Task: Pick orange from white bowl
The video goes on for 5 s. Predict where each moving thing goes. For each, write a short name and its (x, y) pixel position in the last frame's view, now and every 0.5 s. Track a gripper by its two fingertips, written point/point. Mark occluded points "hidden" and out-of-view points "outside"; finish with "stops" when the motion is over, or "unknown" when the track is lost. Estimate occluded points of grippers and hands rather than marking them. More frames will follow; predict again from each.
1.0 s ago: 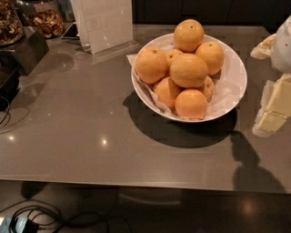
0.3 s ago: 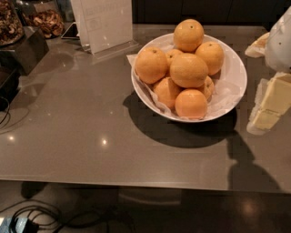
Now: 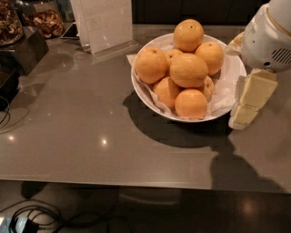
robot gripper: (234, 126)/(226, 51) (226, 121)/(217, 49) (205, 107)/(195, 43) (203, 106)/(194, 45) (200, 104)/(194, 46) (193, 103)/(188, 51) (187, 102)/(183, 55) (183, 96)/(182, 57) (182, 95)/(181, 58) (182, 87)/(182, 58) (184, 87)/(184, 56)

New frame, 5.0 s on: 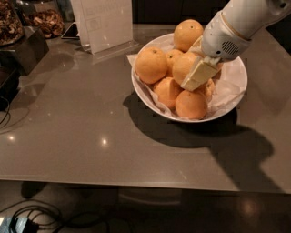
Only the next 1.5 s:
orange: (191, 70) (192, 68) (210, 69) (244, 81)
robot gripper: (184, 87)/(184, 56) (185, 87)/(186, 54) (202, 89)/(204, 51) (233, 101)/(237, 64)

